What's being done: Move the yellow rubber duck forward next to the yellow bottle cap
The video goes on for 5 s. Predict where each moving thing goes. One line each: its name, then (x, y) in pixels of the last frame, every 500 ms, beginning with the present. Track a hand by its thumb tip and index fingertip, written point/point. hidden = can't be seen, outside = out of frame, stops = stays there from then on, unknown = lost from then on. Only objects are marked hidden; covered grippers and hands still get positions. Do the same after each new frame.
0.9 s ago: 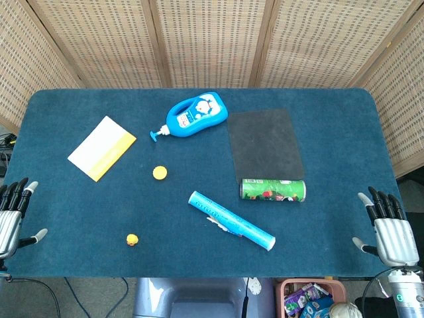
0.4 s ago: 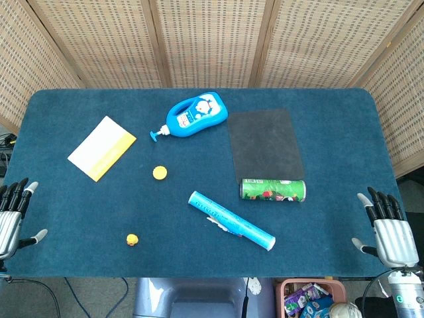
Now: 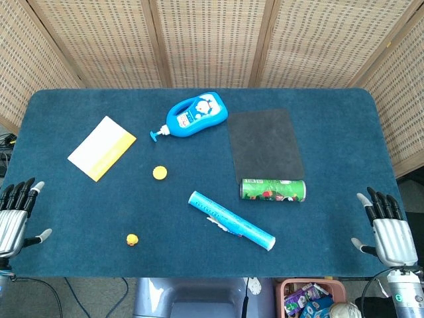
yellow rubber duck: (132, 240) (132, 240) (132, 240) (132, 240) (132, 240) (132, 240) (134, 229) (140, 195) (151, 178) (157, 172) (158, 172)
left robot hand: (51, 231)/(43, 183) (91, 240)/(97, 210) (118, 245)/(128, 224) (124, 243)/(131, 228) (126, 245)/(132, 232) (127, 246)/(133, 233) (131, 234)/(135, 223) (136, 200)/(140, 189) (147, 183)/(151, 171) (154, 177)/(159, 161) (155, 178)/(164, 148)
right robot hand: (352, 239)/(358, 194) (354, 240)/(361, 195) (356, 239)/(364, 194) (356, 239)/(365, 193) (356, 238)/(366, 193) (355, 238)/(365, 193) (355, 238)/(364, 193) (357, 237)/(366, 192) (360, 235)/(370, 191) stops

